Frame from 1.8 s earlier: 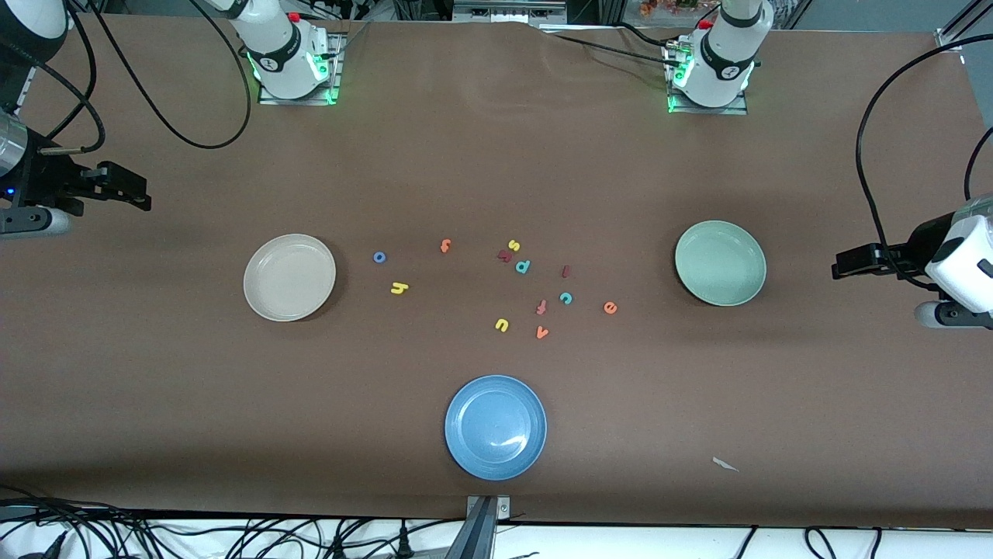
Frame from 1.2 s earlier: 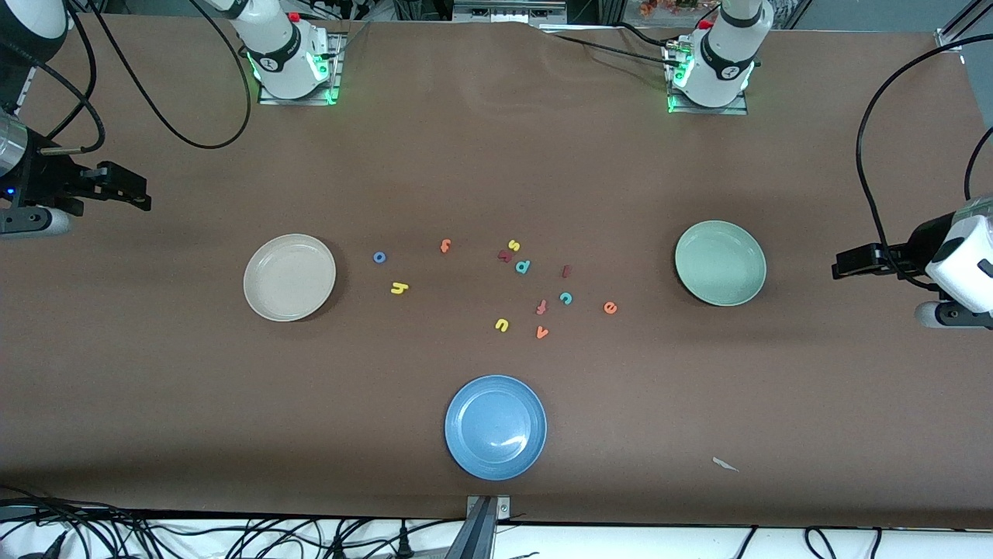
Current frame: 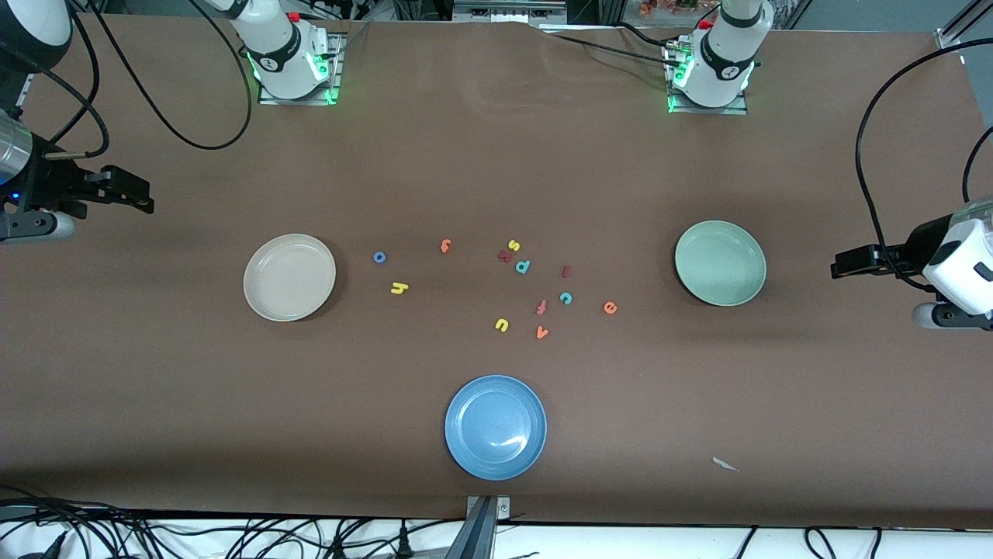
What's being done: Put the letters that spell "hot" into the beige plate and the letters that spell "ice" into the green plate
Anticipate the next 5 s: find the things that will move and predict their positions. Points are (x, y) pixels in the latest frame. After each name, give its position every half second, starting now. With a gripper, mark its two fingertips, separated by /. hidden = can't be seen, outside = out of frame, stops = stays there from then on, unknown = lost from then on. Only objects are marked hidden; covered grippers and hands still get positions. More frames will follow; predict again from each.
robot's left gripper: (834, 271)/(893, 271) (826, 270)/(884, 271) (740, 275)/(795, 271) (646, 306)/(692, 296) (617, 305)/(659, 298) (596, 305)/(634, 299) (591, 308)/(626, 303) (592, 308)/(622, 303) (598, 308)/(620, 305) (603, 308)/(615, 306) (609, 309)/(621, 306)
robot's right gripper: (89, 213)/(150, 208) (105, 219)/(163, 213) (143, 228)/(197, 221) (219, 254)/(269, 244) (312, 253)/(357, 246) (343, 258)/(385, 252) (350, 264)/(390, 257) (354, 261)/(392, 255) (358, 261)/(392, 255) (364, 261)/(390, 256) (369, 260)/(388, 256)

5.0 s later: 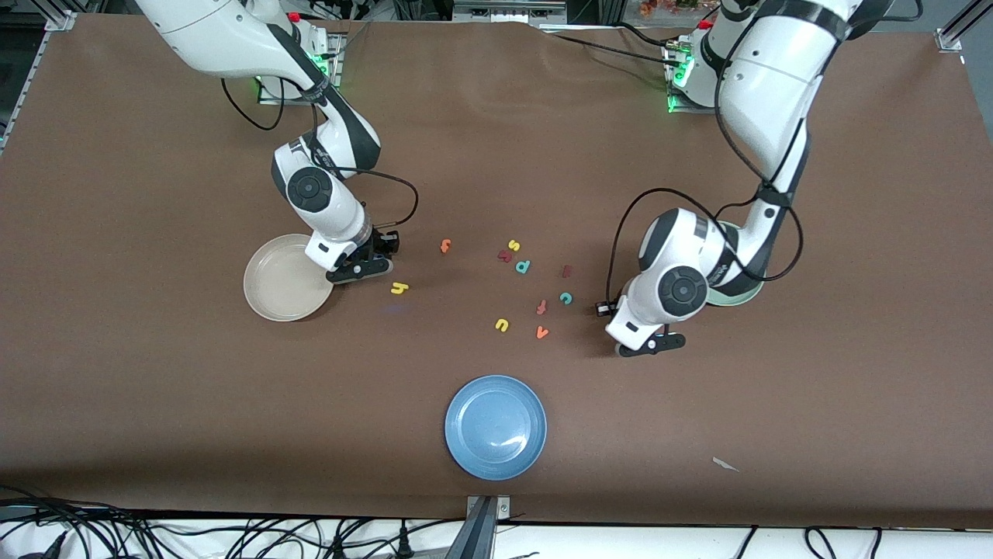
robot's left gripper: (612, 308)/(624, 305) (679, 273)/(693, 273) (708, 261)/(722, 261) (706, 245)/(720, 245) (699, 244)/(728, 244) (660, 267)/(704, 264) (590, 296)/(628, 283) (564, 305)/(594, 281) (552, 303)/(578, 280) stops
robot's right gripper: (369, 260)/(388, 256) (374, 260)/(385, 257) (356, 259)/(368, 257) (294, 273)/(309, 269) (292, 274)/(318, 267) (358, 277)/(385, 271) (379, 285)/(406, 281) (384, 286)/(409, 287) (390, 285)/(414, 286) stops

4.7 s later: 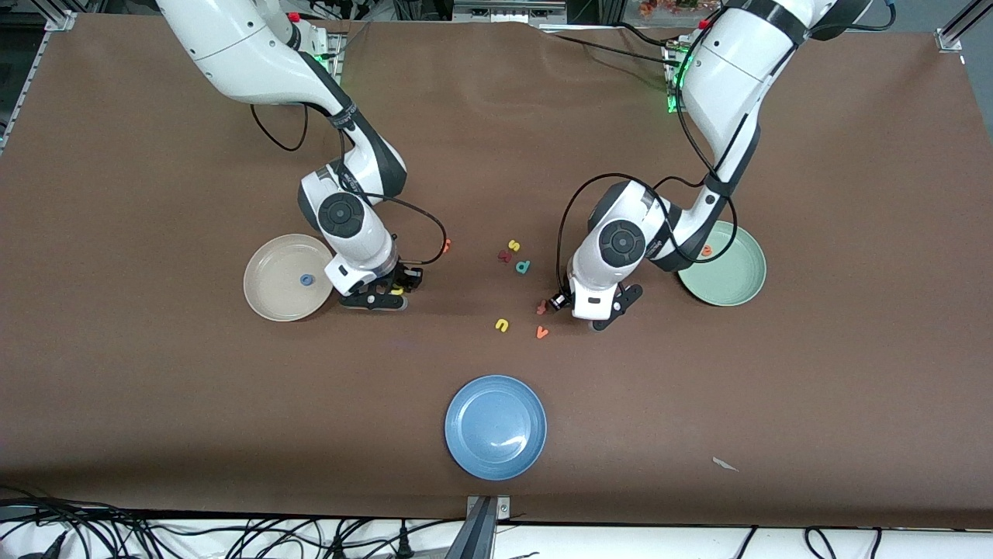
yellow letter h: (399, 287) (368, 289) (338, 290) (311, 297) (295, 303) stops
robot's left gripper: (556, 302)/(575, 286) (557, 302)/(574, 286) (561, 299)/(568, 292) (568, 308)/(576, 302) (664, 282)/(675, 277) (729, 263)/(740, 262) (730, 260)/(741, 260) (725, 264)/(749, 263) (683, 271)/(725, 269) (595, 277)/(635, 270) (555, 271)/(587, 266)
robot's right gripper: (391, 288)/(408, 289) (389, 290)/(404, 290) (338, 289)/(355, 287) (287, 279)/(305, 276) (289, 275)/(331, 268) (342, 257)/(384, 256) (388, 246)/(428, 249) (428, 242)/(466, 245) (431, 242)/(467, 245) (439, 244)/(461, 245) (446, 246)/(454, 247)

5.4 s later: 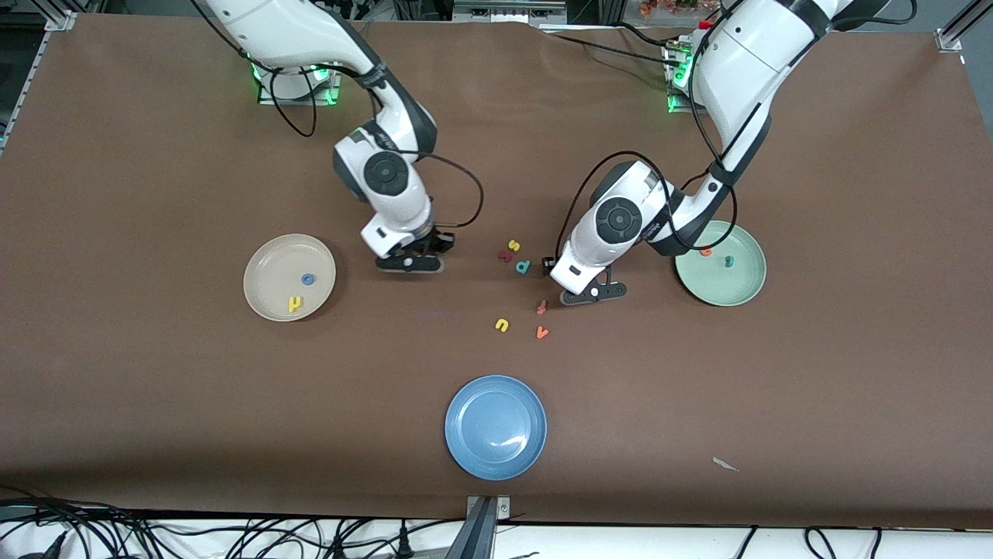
orange letter t: hidden (324, 269) (293, 280) (285, 289) stops
robot's left gripper: (551, 272)/(580, 268) (552, 271)/(578, 268) (558, 271)/(572, 270) (563, 271)/(567, 271) (593, 275)/(597, 275) (676, 268)/(680, 268) (710, 262)/(714, 262) (699, 260)/(714, 260) (711, 271)/(754, 272) (769, 259)/(822, 257) (793, 266)/(851, 264)
robot's right gripper: (427, 254)/(435, 254) (323, 264)/(332, 263) (264, 270)/(287, 264) (252, 272)/(296, 262) (208, 259)/(259, 250) (123, 233)/(180, 227) (89, 223)/(151, 217) stops

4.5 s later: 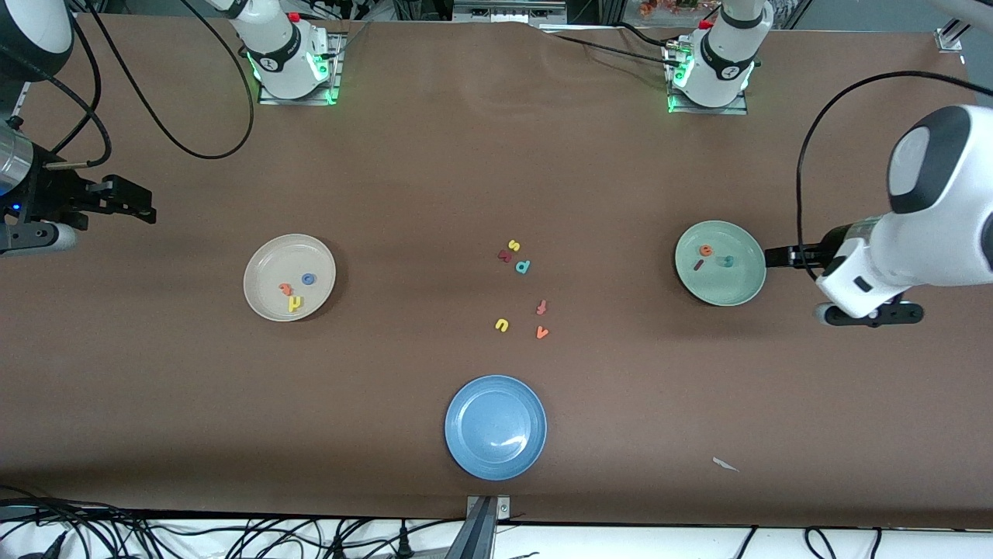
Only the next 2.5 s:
robot's left gripper: (771, 260)/(825, 258) (794, 266)/(852, 265) (806, 272)/(864, 273) (828, 277)/(888, 277) stops

